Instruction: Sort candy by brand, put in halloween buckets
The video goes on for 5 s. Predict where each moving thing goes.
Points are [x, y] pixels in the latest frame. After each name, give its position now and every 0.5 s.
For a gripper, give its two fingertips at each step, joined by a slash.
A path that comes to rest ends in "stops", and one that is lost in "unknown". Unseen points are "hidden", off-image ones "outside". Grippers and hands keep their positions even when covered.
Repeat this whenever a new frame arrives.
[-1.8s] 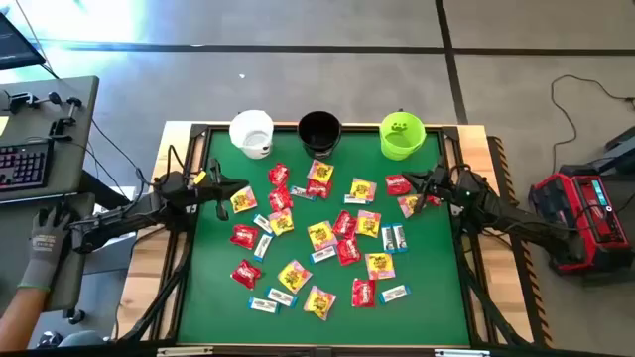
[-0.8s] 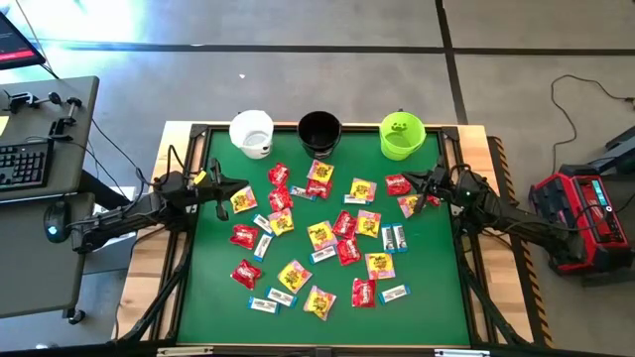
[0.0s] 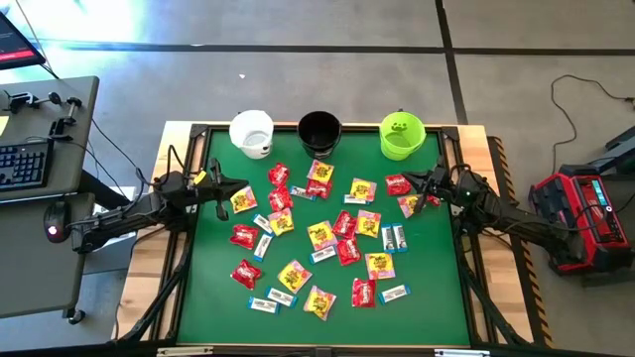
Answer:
robot's left gripper: [248, 182]/[248, 182] [248, 179]/[248, 179] [248, 179]/[248, 179] [247, 185]/[247, 185] [257, 189]/[257, 189] [267, 195]/[267, 198] [271, 195]/[270, 197] [271, 183]/[271, 186] [274, 174]/[274, 175] [290, 178]/[290, 178] [296, 178]/[296, 178]

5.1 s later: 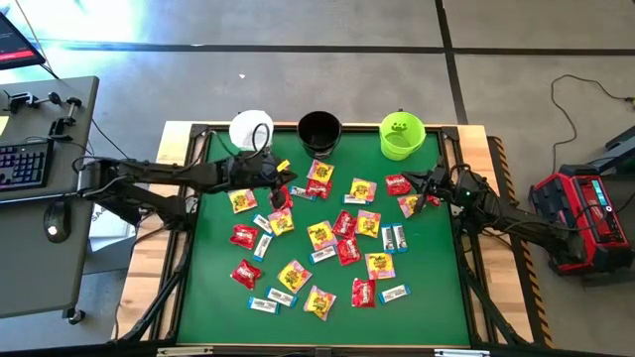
robot's left gripper: [298, 175]/[298, 175] [303, 165]/[303, 165] [309, 186]/[309, 187] [308, 188]/[310, 195] [312, 190]/[313, 197] [311, 187]/[311, 192] [312, 189]/[312, 189] [316, 195]/[316, 196] stops

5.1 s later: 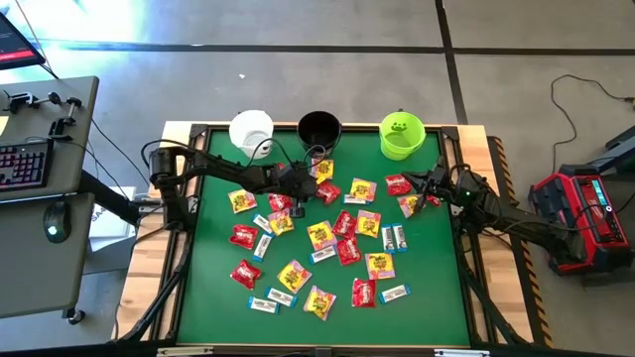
red Skittles packet: [326, 192] [326, 189] [326, 190] [326, 191] [326, 191] [326, 189] [325, 176] [322, 156] [319, 136] [316, 126] [318, 132]
robot's left gripper: [315, 193]/[315, 195] [317, 191]/[317, 191] [316, 188]/[316, 191] [319, 184]/[319, 195] [317, 185]/[316, 196] [315, 190]/[315, 196] [316, 191]/[316, 191] [317, 167]/[317, 167] [315, 133]/[315, 133] [314, 124]/[314, 124] [318, 128]/[318, 128]

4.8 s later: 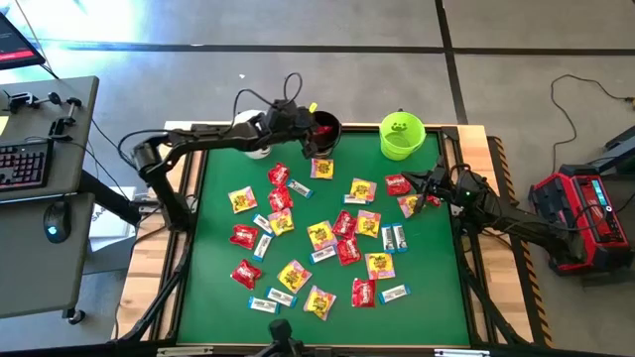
red Skittles packet: [320, 130] [315, 135] [314, 135] [314, 136] [316, 139] [316, 143] [316, 145] [316, 145] [316, 145] hidden hidden
robot's left gripper: [320, 125]/[320, 125] [314, 129]/[314, 129] [316, 127]/[317, 129] [323, 124]/[324, 125] [331, 131]/[331, 131] [335, 130]/[335, 130] [338, 129]/[338, 129] [347, 129]/[347, 129] [358, 146]/[358, 146] [365, 159]/[365, 159] [365, 179]/[365, 179]

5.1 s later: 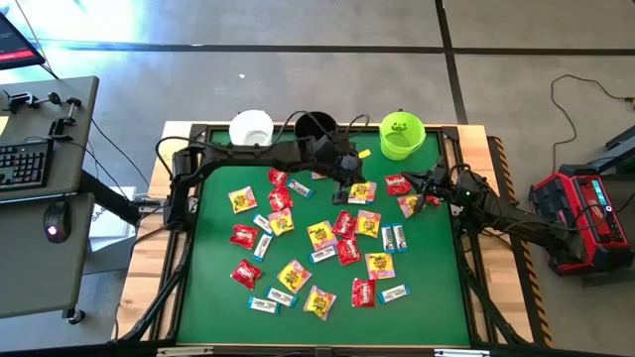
red Skittles packet: [345, 224] [345, 224] [345, 224] [345, 224] [345, 224] [345, 225] [345, 226] [345, 226] [345, 218] [349, 202] [353, 178]
robot's left gripper: [366, 183]/[366, 183] [368, 197]/[368, 197] [366, 203]/[366, 203] [369, 214]/[369, 214] [372, 221]/[370, 227] [364, 223]/[361, 233] [354, 212]/[349, 225] [352, 215]/[348, 226] [351, 215]/[351, 217] [355, 202]/[355, 203] [358, 171]/[358, 172]

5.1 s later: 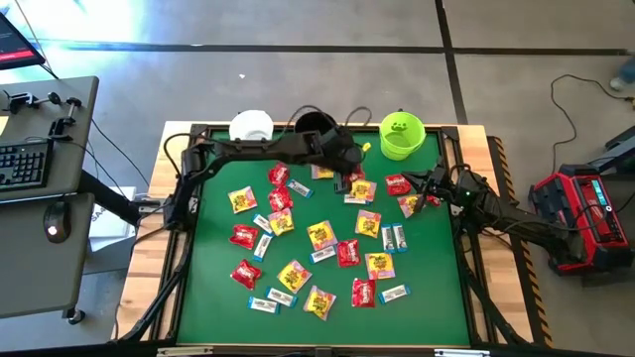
red Skittles packet: [353, 174] [340, 144] [331, 133] [325, 134] [319, 135] [318, 139] stops
robot's left gripper: [356, 165]/[357, 166] [344, 137]/[344, 138] [322, 124]/[323, 125] [317, 130]/[317, 131] [317, 130]/[318, 133] [319, 125]/[320, 127] [332, 122]/[332, 122] [347, 131]/[347, 131] [349, 139]/[349, 139] [331, 156]/[331, 156] [325, 176]/[325, 176]

